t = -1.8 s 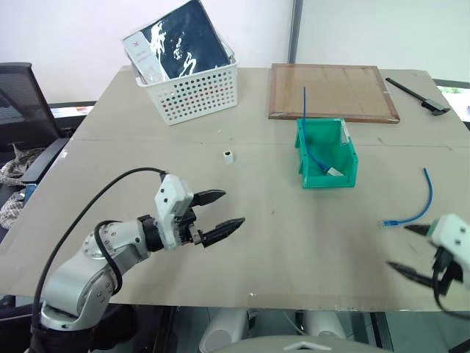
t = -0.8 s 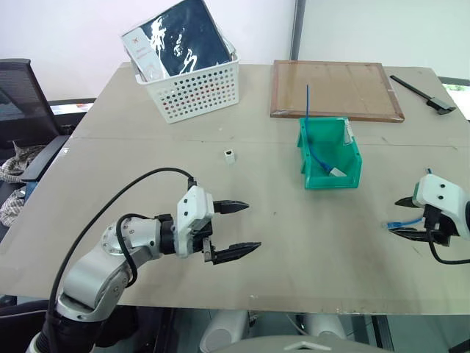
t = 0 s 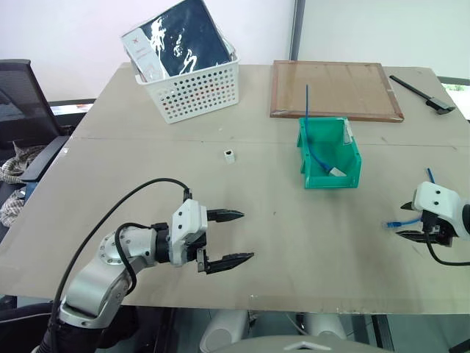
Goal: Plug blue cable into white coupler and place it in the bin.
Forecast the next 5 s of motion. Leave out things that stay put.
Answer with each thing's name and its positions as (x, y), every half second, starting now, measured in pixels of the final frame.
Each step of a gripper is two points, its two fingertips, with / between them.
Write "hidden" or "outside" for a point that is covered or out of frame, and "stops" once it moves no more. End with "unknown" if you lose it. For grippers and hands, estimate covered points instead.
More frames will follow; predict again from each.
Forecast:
curved blue ethernet cable: (419, 206) (429, 215) (348, 205) (323, 201) (322, 201) (322, 201) (333, 209) (354, 196) (365, 183) (367, 180) (370, 175)
left gripper: (245, 215)/(254, 254) (245, 218)/(253, 259) (233, 213)/(244, 249) (237, 202)/(249, 236) (264, 195)/(272, 227) (281, 204)/(284, 218) (293, 213)/(294, 219) (305, 203)/(305, 210) (309, 192)/(310, 202) (308, 191)/(310, 203) (262, 167)/(275, 187)
right gripper: (400, 207)/(396, 232) (391, 216)/(389, 226) (314, 214)/(314, 220) (298, 196)/(296, 224) (339, 215)/(324, 247) (361, 226)/(337, 256) (357, 231)/(329, 249) (337, 212)/(315, 217) (324, 196)/(311, 197) (318, 192)/(313, 194) (321, 186)/(318, 188)

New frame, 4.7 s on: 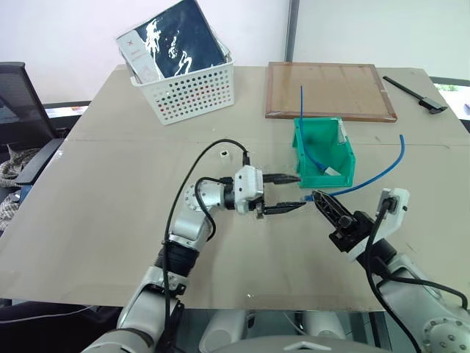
curved blue ethernet cable: (366, 179) (372, 172) (370, 174) (374, 180) (367, 166) (352, 137) (295, 137) (280, 143) (266, 150) (253, 159) (251, 160)
small white coupler: (226, 157) (226, 157) (226, 157) (223, 157) (239, 168) (266, 187) (277, 201) (277, 201) stops
left gripper: (300, 179)/(306, 203) (237, 158)/(254, 177) (218, 149)/(238, 166) (218, 147)/(234, 166) (238, 163)/(247, 175) (270, 184)/(273, 193) (280, 199)/(283, 209) stops
right gripper: (316, 190)/(312, 193) (325, 183)/(321, 185) (324, 184)/(320, 186) (328, 190)/(324, 192) (322, 185)/(318, 188) (309, 173)/(306, 177) (285, 181)/(283, 187) (278, 187)/(277, 193) (277, 189)/(275, 196) (276, 193)/(275, 200) (273, 193)/(272, 201)

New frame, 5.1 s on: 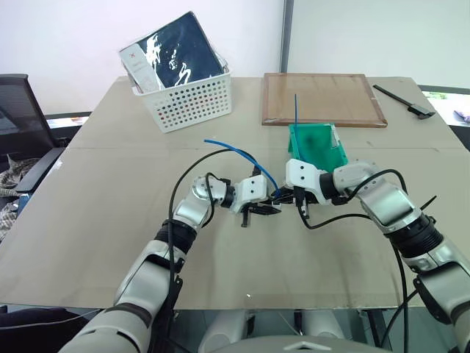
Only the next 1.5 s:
curved blue ethernet cable: (250, 160) (245, 143) (266, 107) (301, 98)
small white coupler: (276, 205) (280, 187) (304, 156) (333, 154)
left gripper: (278, 202)/(281, 211) (284, 186)/(287, 193) (310, 155)/(312, 161) (342, 147)/(340, 152)
right gripper: (272, 193)/(271, 201) (306, 173)/(292, 199) (376, 174)/(340, 201) (416, 196)/(371, 213)

